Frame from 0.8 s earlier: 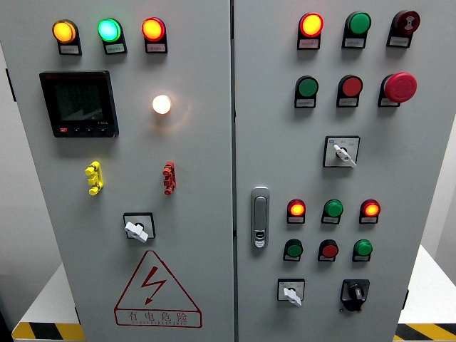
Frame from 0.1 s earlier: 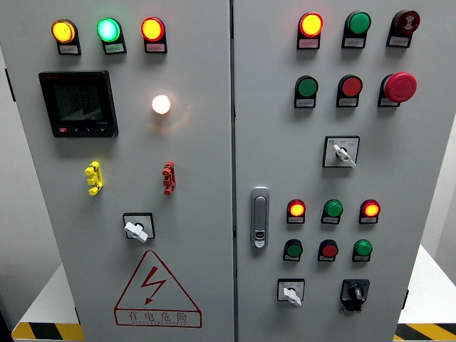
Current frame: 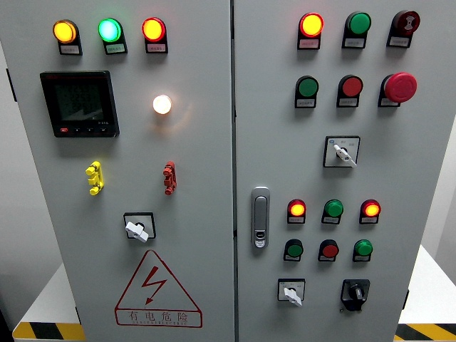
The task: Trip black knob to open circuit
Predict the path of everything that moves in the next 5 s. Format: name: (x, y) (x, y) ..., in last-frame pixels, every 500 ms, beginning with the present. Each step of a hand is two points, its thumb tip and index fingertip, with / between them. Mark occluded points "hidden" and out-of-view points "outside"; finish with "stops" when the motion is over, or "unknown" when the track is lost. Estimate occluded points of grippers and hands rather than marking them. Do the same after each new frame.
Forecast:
right robot hand: outside outside outside outside outside outside outside (368, 334)/(366, 312) (365, 331)/(363, 309) (363, 329)/(362, 307) (361, 329)/(360, 307)

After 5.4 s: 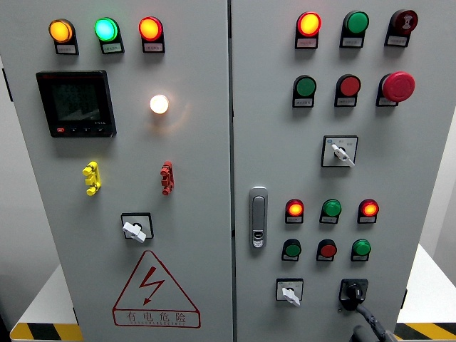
right robot hand: (358, 329)/(358, 307) (356, 326)/(356, 305) (354, 328)/(354, 307) (352, 328)/(353, 307) (351, 328)/(352, 306) (353, 328)/(352, 307) (358, 329)/(357, 308) (366, 330)/(364, 309) (369, 334)/(366, 312) (363, 332)/(369, 314) (356, 330)/(373, 316)

